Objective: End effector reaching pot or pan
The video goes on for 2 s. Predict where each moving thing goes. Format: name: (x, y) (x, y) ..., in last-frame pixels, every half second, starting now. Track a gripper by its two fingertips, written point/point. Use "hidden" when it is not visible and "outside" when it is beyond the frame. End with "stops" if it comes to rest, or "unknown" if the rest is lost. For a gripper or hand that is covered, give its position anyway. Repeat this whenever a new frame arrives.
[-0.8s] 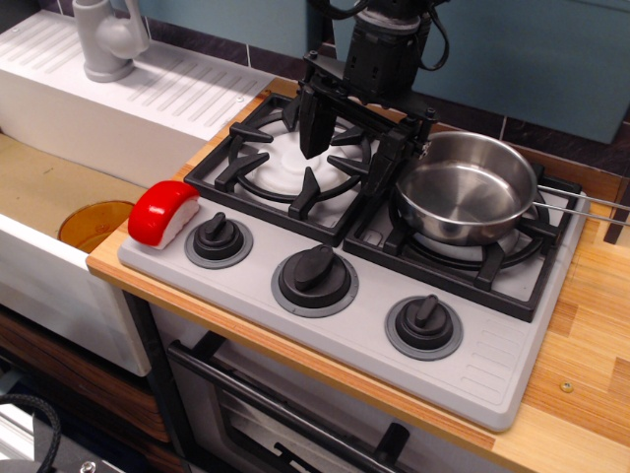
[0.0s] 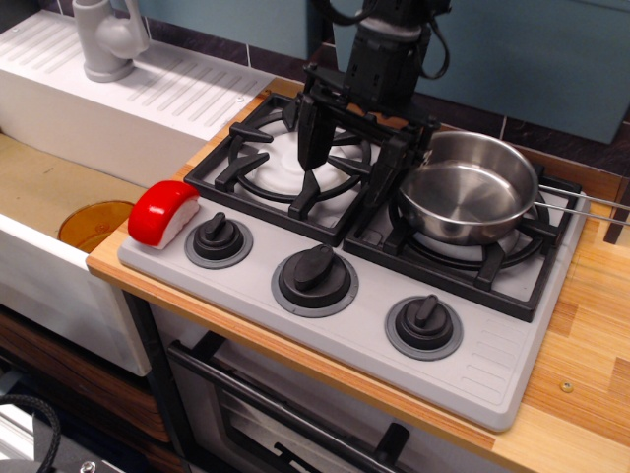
black robot gripper: (310, 168)/(370, 206) (321, 140)/(395, 170) (354, 152)/(425, 178) (381, 164)/(449, 190) (389, 176)/(454, 203)

